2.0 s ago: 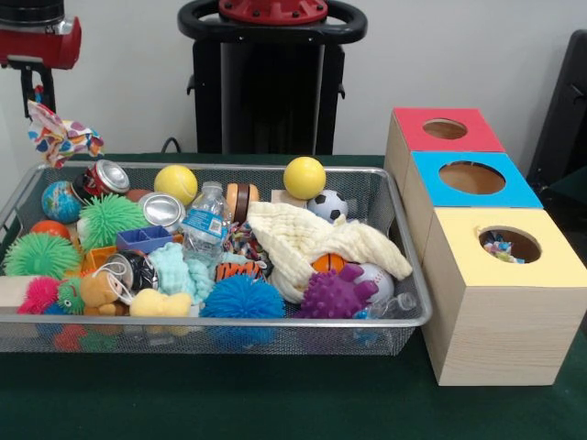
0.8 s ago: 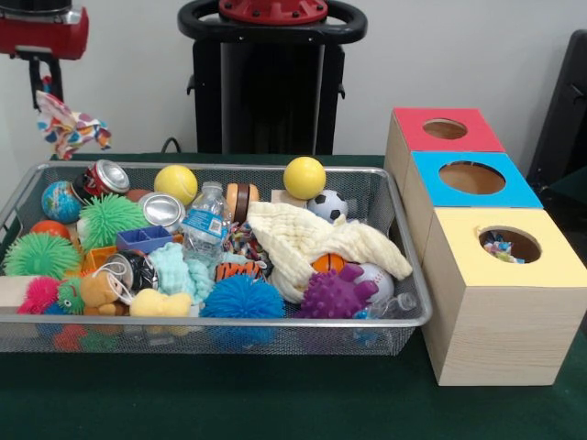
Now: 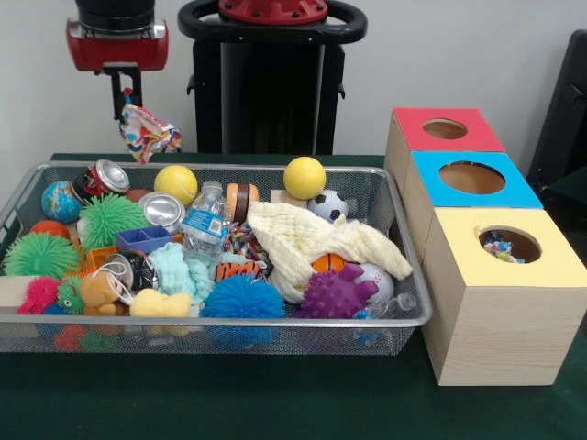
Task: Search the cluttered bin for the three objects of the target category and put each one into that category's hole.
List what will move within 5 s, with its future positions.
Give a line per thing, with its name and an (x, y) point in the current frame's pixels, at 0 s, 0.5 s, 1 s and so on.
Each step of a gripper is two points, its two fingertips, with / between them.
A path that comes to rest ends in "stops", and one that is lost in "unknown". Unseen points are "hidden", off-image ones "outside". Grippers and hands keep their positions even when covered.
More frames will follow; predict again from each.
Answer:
crumpled polka-dot paper: (148, 134) (172, 139) (198, 147) (225, 153) (238, 152) (246, 148) (253, 145) (253, 139) (240, 128) (219, 113) (211, 103)
gripper: (124, 120)/(124, 120) (154, 129)/(154, 129) (176, 137)/(176, 137) (207, 143)/(207, 143) (222, 142)/(222, 142) (230, 139)/(230, 139) (236, 134)/(236, 134) (236, 128)/(236, 128) (221, 114)/(221, 114) (199, 96)/(199, 96) (191, 84)/(191, 84)

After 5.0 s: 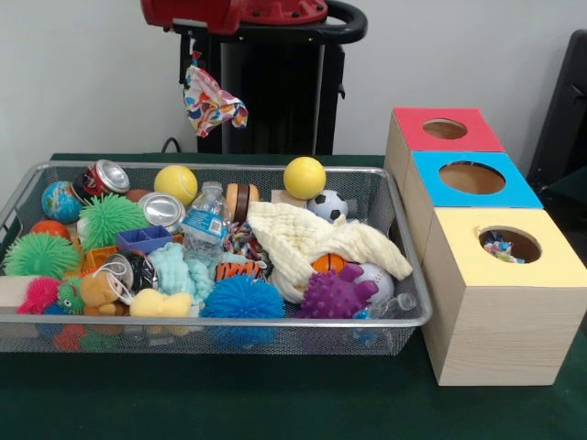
crumpled polka-dot paper: (211, 103) (232, 101) (250, 99) (262, 104) (269, 106) (276, 108) (286, 107) (293, 111) (305, 118) (323, 124) (339, 130)
gripper: (189, 86)/(189, 86) (209, 81)/(209, 81) (226, 80)/(226, 80) (241, 84)/(241, 84) (250, 88)/(250, 88) (255, 88)/(255, 88) (266, 86)/(266, 86) (277, 88)/(277, 88) (283, 94)/(283, 94) (306, 102)/(306, 102) (324, 107)/(324, 107)

